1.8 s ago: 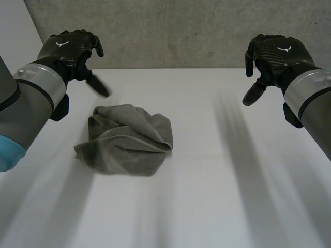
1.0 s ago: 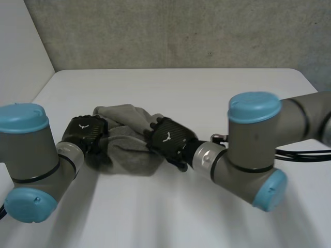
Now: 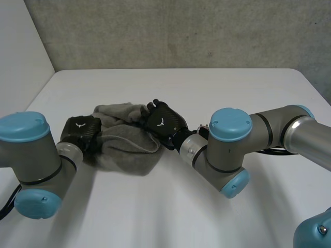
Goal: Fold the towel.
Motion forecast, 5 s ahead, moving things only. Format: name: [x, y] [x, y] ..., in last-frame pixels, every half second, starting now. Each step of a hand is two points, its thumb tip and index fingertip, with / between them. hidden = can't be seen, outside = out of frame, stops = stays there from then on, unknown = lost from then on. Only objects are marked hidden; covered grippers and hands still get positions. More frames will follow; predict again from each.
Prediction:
grey towel: [126, 138] [123, 139] [146, 141] [170, 142] [160, 137] [156, 136] [158, 138] stops
left hand: [95, 151]/[98, 139] [92, 150]/[95, 138] [95, 154]/[99, 142] [98, 159]/[102, 145] [78, 153]/[84, 139] [58, 148]/[66, 134] [54, 149]/[61, 134] [56, 150]/[62, 136] [58, 151]/[64, 137] [58, 151]/[65, 137] [60, 152]/[66, 137]
right hand: [164, 146]/[138, 125] [164, 147]/[143, 128] [184, 164]/[160, 137] [204, 181]/[176, 146] [231, 171]/[211, 130] [233, 164]/[219, 126] [237, 157]/[226, 126] [236, 154]/[226, 123] [235, 150]/[226, 120] [235, 150]/[226, 127] [233, 146]/[225, 128]

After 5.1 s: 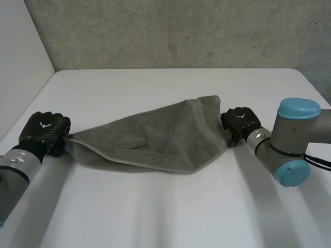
grey towel: [159, 137] [157, 137] [154, 134] [159, 127] [171, 117] [161, 84] [152, 112] [150, 121] [150, 121] [151, 121] [155, 104]
left hand: [61, 152]/[66, 137] [62, 152]/[68, 138] [61, 149]/[67, 135] [66, 129]/[72, 116] [75, 99]/[82, 88] [83, 71]/[88, 61] [93, 131]/[99, 110] [99, 162]/[108, 133] [95, 159]/[105, 137] [91, 147]/[97, 133] [66, 90]/[72, 77]
right hand: [232, 145]/[225, 128] [230, 142]/[223, 128] [231, 128]/[224, 116] [237, 97]/[229, 85] [244, 61]/[235, 49] [236, 66]/[229, 55] [231, 128]/[220, 115] [233, 144]/[221, 130] [232, 147]/[221, 134] [232, 149]/[220, 136] [275, 82]/[263, 68]

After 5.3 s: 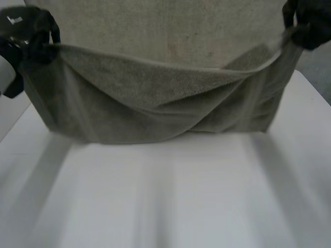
grey towel: [158, 93] [163, 70] [165, 92] [170, 105] [175, 112] [180, 119] [179, 122] [179, 124] [178, 125] [191, 126] [210, 128]
left hand: [51, 55]/[56, 43] [50, 12]/[56, 6] [80, 78]/[86, 69] [90, 97]/[96, 87] [93, 98]/[99, 87] [95, 99]/[102, 87] [97, 115]/[104, 93] [98, 132]/[106, 100] [100, 141]/[102, 107] [98, 137]/[98, 103] [99, 138]/[99, 103]
right hand: [300, 41]/[289, 28] outside [252, 109]/[241, 100] [258, 109]/[248, 99] [265, 109]/[257, 99] [272, 110]/[265, 99] [273, 130]/[263, 106] [274, 150]/[260, 114] [276, 146]/[267, 117] [290, 138]/[284, 122] [283, 116]/[276, 103]

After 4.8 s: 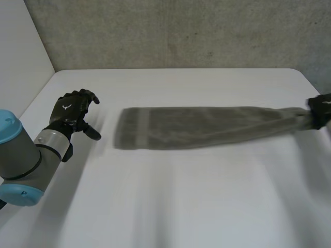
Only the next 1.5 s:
grey towel: [209, 127] [212, 129] [190, 130] [191, 131]
left hand: [98, 137]/[98, 103] [101, 139]/[101, 104] [103, 139]/[103, 104] [109, 142]/[110, 105]
right hand: [317, 127]/[311, 113] [232, 100]/[225, 88] [197, 136]/[182, 109] [247, 160]/[237, 134]

